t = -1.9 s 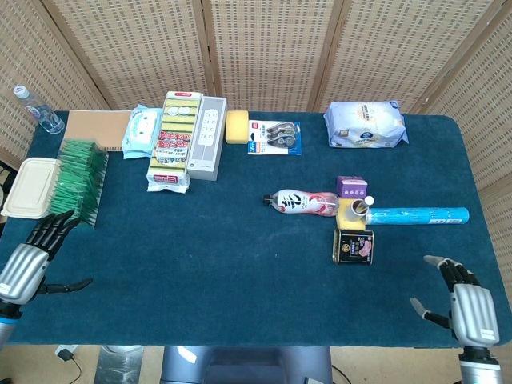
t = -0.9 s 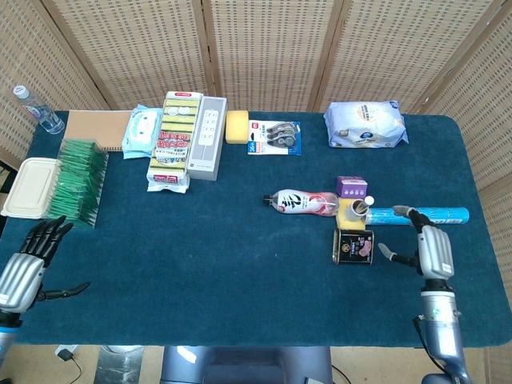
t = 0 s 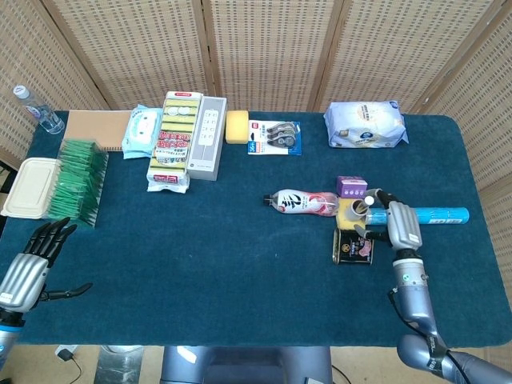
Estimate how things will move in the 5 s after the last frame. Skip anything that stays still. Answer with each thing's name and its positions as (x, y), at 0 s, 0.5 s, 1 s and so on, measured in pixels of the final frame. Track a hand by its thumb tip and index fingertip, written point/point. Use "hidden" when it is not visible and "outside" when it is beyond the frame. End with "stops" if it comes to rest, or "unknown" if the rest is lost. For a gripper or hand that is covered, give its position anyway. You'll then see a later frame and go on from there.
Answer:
clear test tube with white cap: (361, 207) (361, 207) (361, 209) (362, 214) (358, 217) (351, 215) (345, 211) (340, 207) (338, 203) (339, 199) (352, 206)
right robot hand: (355, 226)/(366, 193) (353, 221)/(360, 194) (350, 219)/(357, 197) (349, 216)/(355, 200) (344, 213)/(350, 201) (333, 206)/(341, 198) (324, 201)/(332, 193) (316, 199)/(324, 188) (309, 187)/(319, 182) (309, 182)/(321, 178) (321, 185)/(334, 182)

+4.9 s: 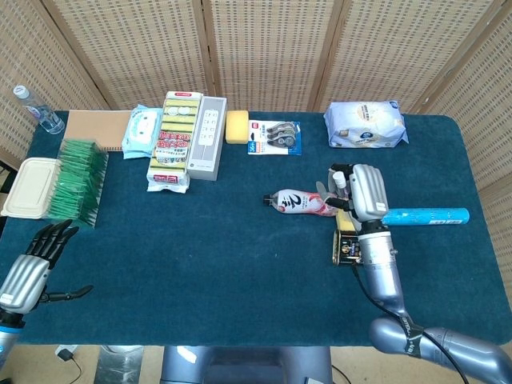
clear test tube with white cap: (348, 202) (367, 223) (373, 233) (384, 230) (378, 239) (379, 240) (365, 214) (349, 196) (345, 182) (354, 174) (359, 174)
left robot hand: (94, 286)/(79, 227) (97, 288)/(86, 228) (98, 289)/(90, 229) (100, 290)/(91, 230) (98, 287)/(87, 227) (97, 286)/(87, 227) (95, 289)/(82, 230) (97, 292)/(81, 234) (102, 292)/(87, 234) (109, 289)/(95, 232) (110, 287)/(97, 230)
right robot hand: (318, 182)/(330, 179) (334, 196)/(349, 192) (337, 204)/(353, 202) (351, 200)/(365, 198) (346, 214)/(351, 210) (348, 211)/(359, 207) (336, 185)/(349, 183) (321, 169)/(334, 166) (317, 156)/(331, 154) (327, 149)/(341, 145) (333, 148)/(346, 145)

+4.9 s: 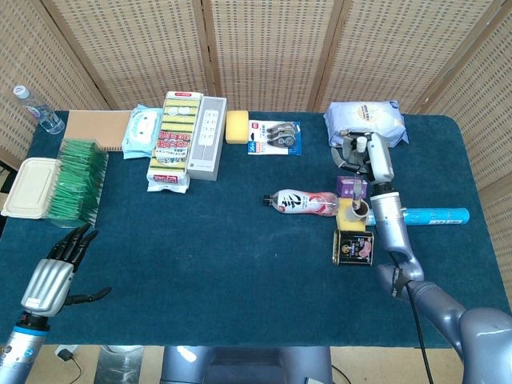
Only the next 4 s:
clear test tube with white cap: (358, 174) (360, 177) (360, 178) (360, 180) (362, 182) (361, 186) (369, 198) (360, 198) (360, 198)
left robot hand: (111, 288)/(98, 231) (103, 282)/(87, 226) (108, 282)/(93, 226) (110, 282)/(95, 226) (110, 282)/(94, 226) (110, 282)/(95, 226) (109, 284)/(97, 226) (114, 275)/(110, 217) (112, 270)/(112, 211)
right robot hand: (333, 148)/(346, 145) (336, 151)/(349, 148) (336, 152)/(348, 148) (334, 157)/(347, 152) (337, 158)/(350, 153) (342, 162)/(348, 155) (352, 164)/(357, 158) (370, 172)/(374, 160) (399, 218)/(402, 198)

